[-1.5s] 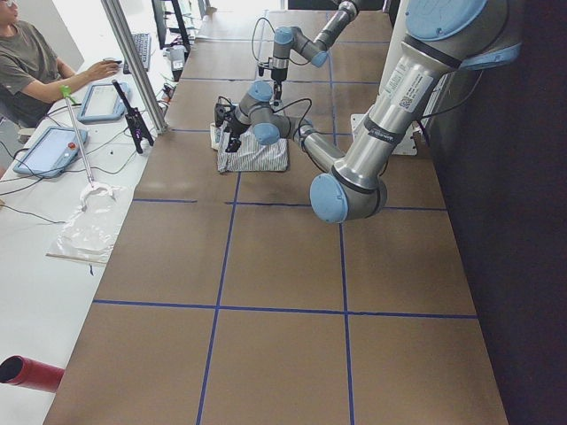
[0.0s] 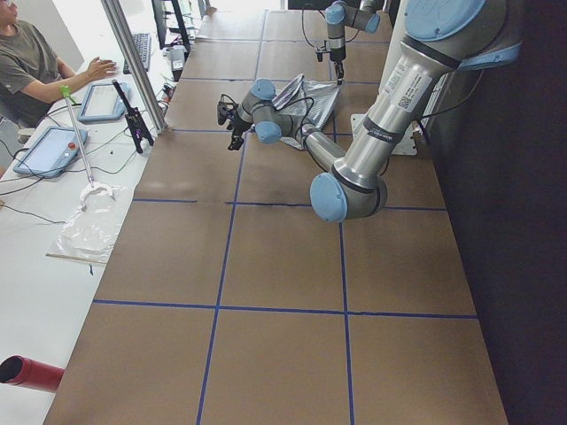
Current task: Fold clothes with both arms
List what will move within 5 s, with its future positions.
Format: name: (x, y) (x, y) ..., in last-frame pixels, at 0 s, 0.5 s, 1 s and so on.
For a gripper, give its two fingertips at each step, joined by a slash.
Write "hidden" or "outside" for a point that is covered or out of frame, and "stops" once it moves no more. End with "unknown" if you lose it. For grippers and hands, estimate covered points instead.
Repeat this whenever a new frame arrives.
striped shirt: (306, 108) (301, 110) (297, 112) (293, 113) (293, 113) (293, 113) (293, 113) (293, 112) (287, 117) (277, 126) (267, 135)
robot's left gripper: (230, 149)/(229, 131) (243, 150)/(242, 131) (289, 146)/(282, 129) (303, 147)/(295, 134) (303, 150)/(294, 138) (307, 151)/(298, 139) (308, 150)/(301, 141) (305, 143)/(304, 142) (283, 146)/(283, 146) (240, 150)/(240, 149) (213, 141)/(213, 141)
robot's right gripper: (339, 85)/(339, 85) (344, 89)/(342, 86) (317, 79)/(316, 74) (311, 76)/(311, 70) (310, 75)/(310, 70) stops

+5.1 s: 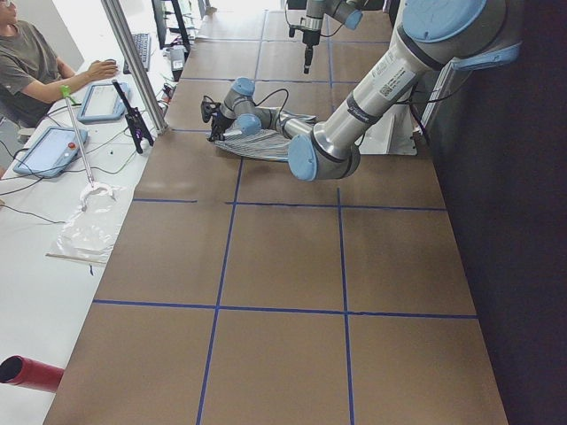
robot's left gripper: (212, 142)/(212, 141) (202, 149)/(201, 140) (211, 156)/(211, 138) (225, 154)/(225, 136) (228, 154)/(228, 136) stops
robot's right gripper: (306, 75)/(307, 69) (305, 77)/(305, 71) (300, 88)/(300, 81) (301, 108)/(301, 97) (301, 126)/(301, 112) (304, 125)/(304, 109) (308, 116)/(307, 100) (309, 102)/(308, 86) (286, 102)/(285, 88) (271, 116)/(271, 104) (272, 119)/(271, 113)

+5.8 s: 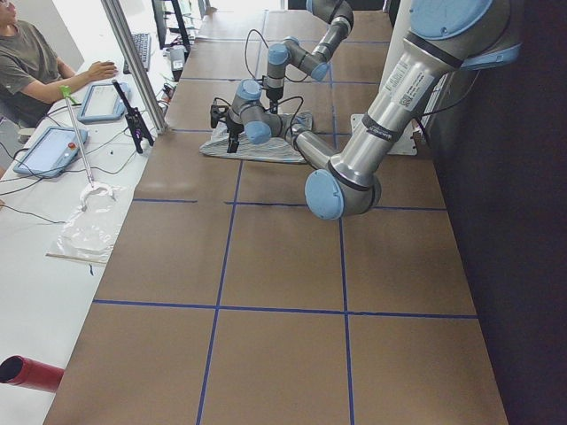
robot's right gripper: (273, 123)/(273, 117) (275, 124)/(275, 119) (278, 124)/(277, 121) (275, 118)/(275, 118) (278, 110)/(278, 109) (283, 108)/(283, 99) (261, 114)/(262, 102) (245, 116)/(245, 104) (246, 118)/(246, 106) stops

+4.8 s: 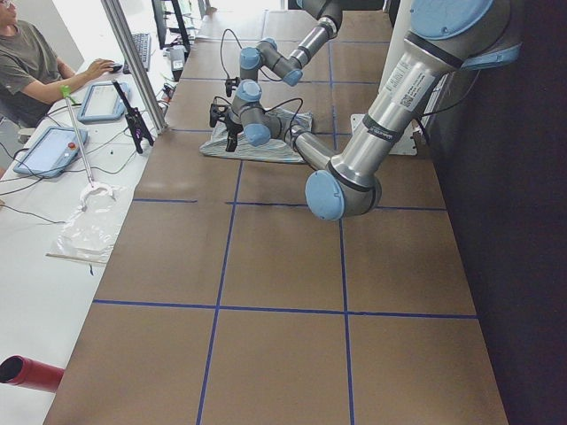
robot's left gripper: (228, 151)/(229, 133) (228, 151)/(229, 132) (228, 150)/(229, 131) (229, 149)/(230, 130) (249, 155)/(249, 135) (285, 161)/(277, 143) (303, 158)/(292, 144) (306, 163)/(295, 150) (310, 165)/(300, 153) (311, 166)/(301, 154) (306, 162)/(305, 160)
robot's right gripper: (249, 121)/(249, 108) (250, 112)/(249, 100) (262, 87)/(260, 74) (249, 93)/(247, 80) (254, 95)/(254, 84) (270, 88)/(271, 79) stops

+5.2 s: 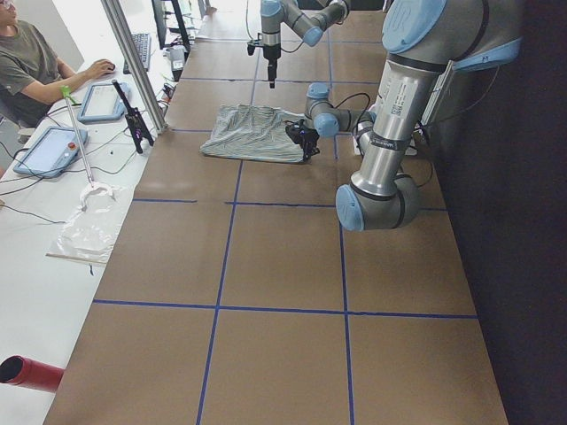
robot's left gripper: (306, 160)/(305, 160) (306, 156)/(306, 156) (305, 157)/(305, 156) (303, 155)/(303, 155) (303, 154)/(302, 153) (303, 154)/(303, 153) (303, 154)/(302, 153) (302, 154)/(302, 153) (303, 154)/(302, 153) (303, 154)/(302, 153) (313, 142)/(313, 142)
robot's right gripper: (273, 89)/(275, 80) (277, 90)/(281, 82) (290, 103)/(298, 94) (297, 114)/(309, 107) (295, 120)/(308, 112) (296, 122)/(308, 113) (299, 124)/(310, 115) (302, 123)/(307, 119) (302, 123)/(306, 121) (303, 123)/(303, 122) (304, 118)/(305, 118)

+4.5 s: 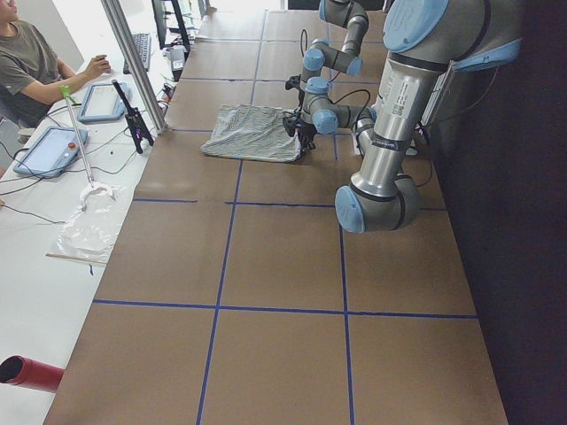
striped shirt: (254, 134) (262, 133) (275, 135) (281, 138) (271, 141) (264, 142) (257, 142) (252, 141) stops
robot's left gripper: (303, 154)/(302, 154) (311, 143)/(311, 143) (338, 133)/(338, 133) (332, 133)/(332, 133) (293, 131)/(293, 131) (276, 141)/(276, 141) (262, 145)/(262, 144) (221, 166)/(218, 153) (222, 167)/(218, 148) (207, 191)/(211, 170) (184, 252)/(202, 229)
robot's right gripper: (303, 123)/(303, 122) (304, 119)/(304, 119) (318, 109)/(319, 109) (304, 109)/(305, 109) (273, 111)/(273, 110) (250, 117)/(251, 117) (236, 119)/(237, 119) (210, 113)/(219, 110) (209, 110)/(221, 104) (225, 72)/(230, 64) (258, 26)/(257, 18)

